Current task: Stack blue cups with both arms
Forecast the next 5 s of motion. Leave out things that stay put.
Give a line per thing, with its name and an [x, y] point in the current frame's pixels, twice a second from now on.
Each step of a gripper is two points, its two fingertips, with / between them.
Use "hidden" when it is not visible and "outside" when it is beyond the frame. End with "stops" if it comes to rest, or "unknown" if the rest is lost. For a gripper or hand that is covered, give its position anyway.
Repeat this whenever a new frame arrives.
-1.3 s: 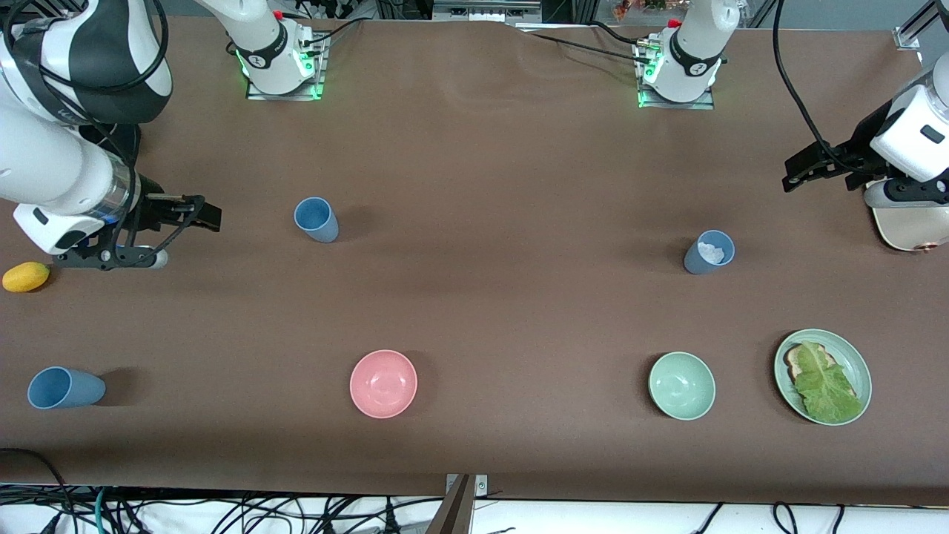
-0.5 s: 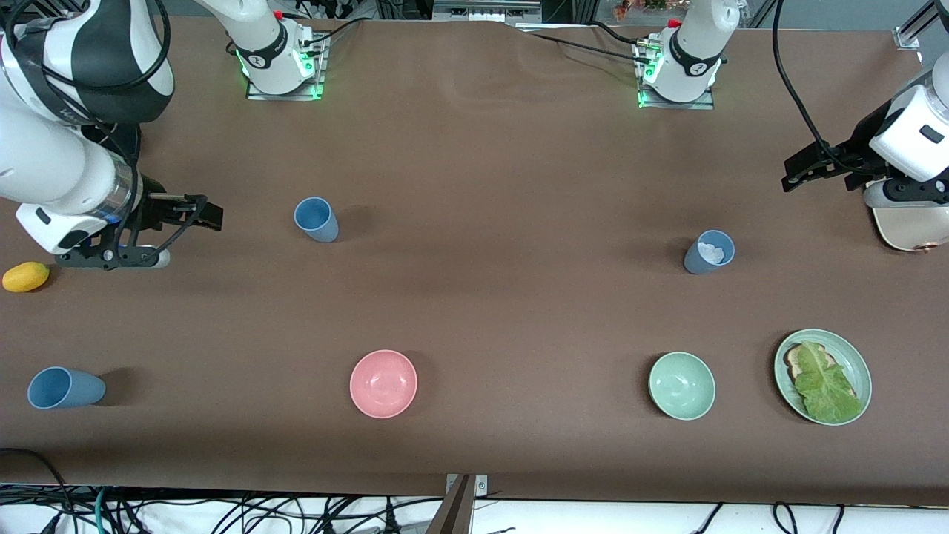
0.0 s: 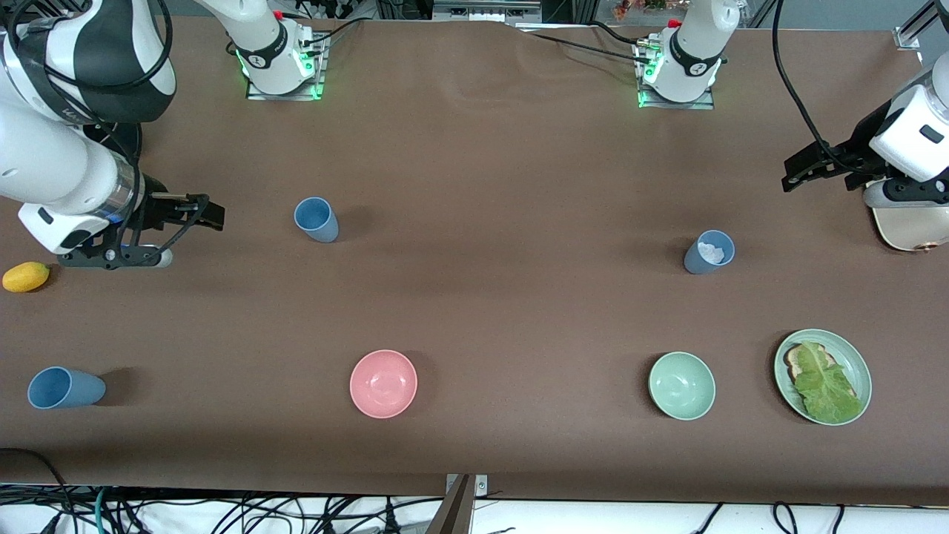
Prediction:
robot's left gripper: [786, 185]/[844, 184] [786, 185]/[844, 184] [786, 185]/[844, 184] [786, 184]/[843, 183] [783, 180]/[841, 179] [783, 179]/[841, 178] [772, 192]/[828, 191] [748, 232]/[799, 232] [730, 249]/[773, 250] [711, 251]/[751, 254] [719, 252]/[734, 253]

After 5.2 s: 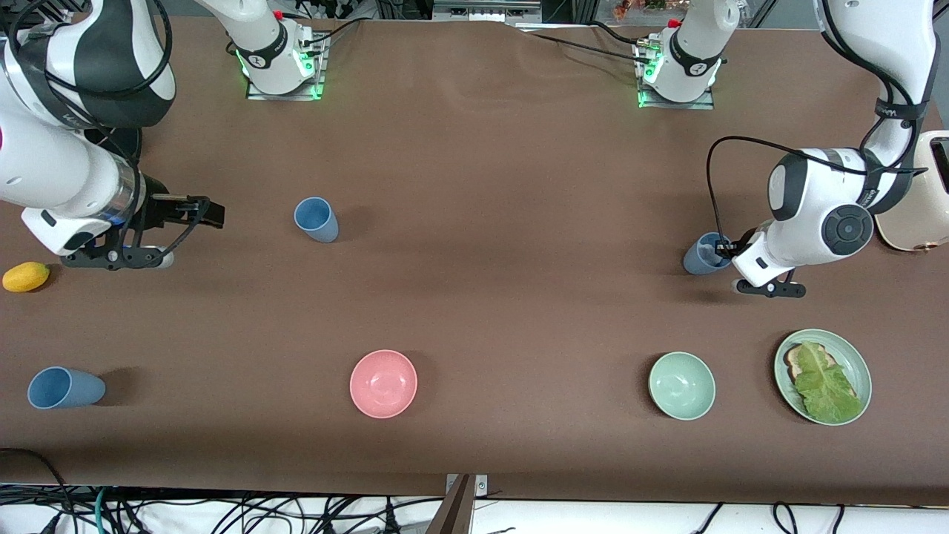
blue cup with white contents: [707, 254] [648, 247] [588, 240] [530, 233] [517, 234] stops
robot's left gripper: [726, 253]/[729, 253] [706, 247]/[707, 247] [599, 233]/[600, 233] [548, 230]/[549, 230] [532, 231]/[532, 231] [526, 231]/[548, 232] [600, 225]/[649, 229] [640, 233]/[690, 239] [669, 229]/[722, 239] [730, 192]/[789, 202] [770, 211]/[829, 214]
robot's right gripper: [165, 222]/[219, 223] [164, 222]/[218, 223] [162, 221]/[216, 222] [165, 220]/[218, 221] [183, 219]/[233, 219] [216, 226]/[264, 224] [220, 220]/[267, 218] [222, 219]/[268, 216] [224, 220]/[270, 218] [238, 227]/[283, 224] [240, 227]/[284, 223]

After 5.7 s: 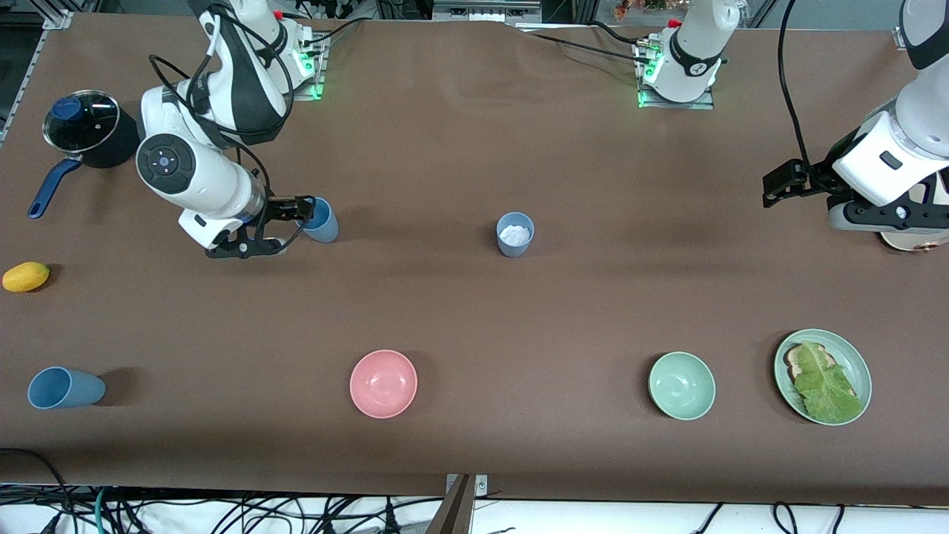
empty blue cup: [316, 220] [316, 220] [316, 220] [316, 220] [316, 220] [317, 218] [319, 217] [367, 217] [453, 210] [530, 204] [523, 210]
robot's right gripper: [260, 221]/[304, 219] [269, 215]/[310, 213] [274, 211]/[313, 209] [280, 212]/[312, 211] [291, 213]/[304, 212] [297, 213]/[299, 213] [294, 214]/[296, 214] [337, 212]/[339, 212] [462, 196]/[464, 197] [512, 190]/[514, 191] [503, 195]/[505, 196]

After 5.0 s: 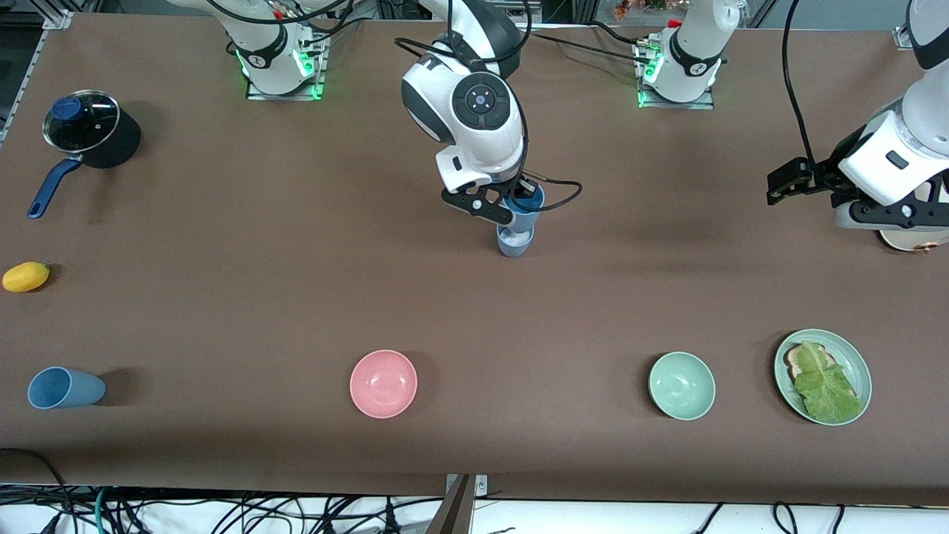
empty blue cup: [523, 209] [519, 213] [518, 219] [516, 225] stops
robot's right gripper: [505, 194]/[506, 195] [500, 197]/[502, 198] [501, 203]/[503, 204] [499, 209]/[506, 212] [470, 203]/[506, 219] [382, 211]/[429, 225] [337, 214]/[387, 224] [298, 228]/[350, 236] [257, 220]/[309, 228] [171, 162]/[223, 171] [157, 149]/[208, 157]

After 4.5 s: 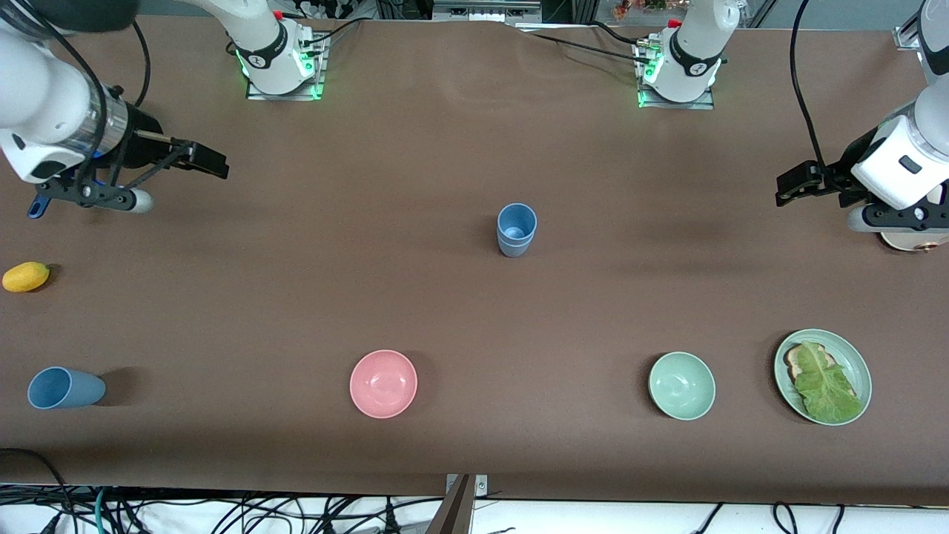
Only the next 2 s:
robot's right gripper: [171, 163]/[224, 172] [157, 149]/[208, 157] [153, 155]/[206, 164] [124, 155]/[178, 162] [120, 152]/[175, 158]

